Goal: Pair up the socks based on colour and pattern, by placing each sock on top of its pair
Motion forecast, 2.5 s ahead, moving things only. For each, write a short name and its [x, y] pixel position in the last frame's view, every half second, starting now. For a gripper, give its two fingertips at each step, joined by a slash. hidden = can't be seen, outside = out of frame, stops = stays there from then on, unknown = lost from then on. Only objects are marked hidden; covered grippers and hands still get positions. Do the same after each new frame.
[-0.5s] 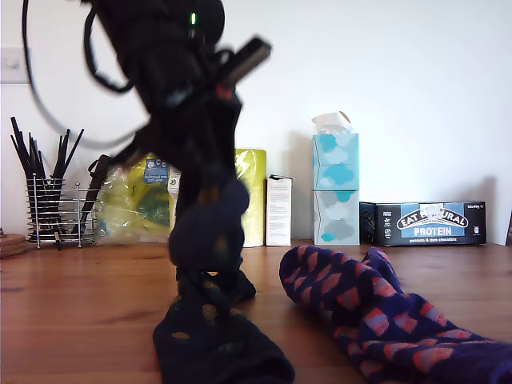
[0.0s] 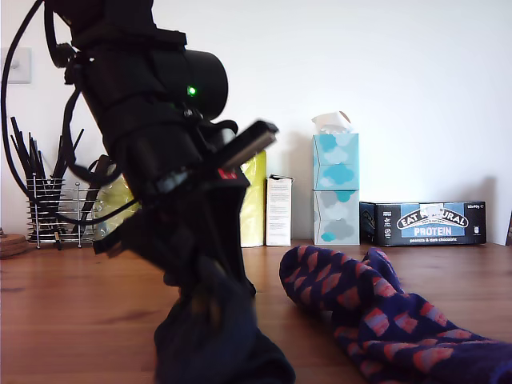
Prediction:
black robot gripper: [226, 301]/[244, 291] [200, 306]/[251, 279] [175, 180]/[202, 169] outside outside outside

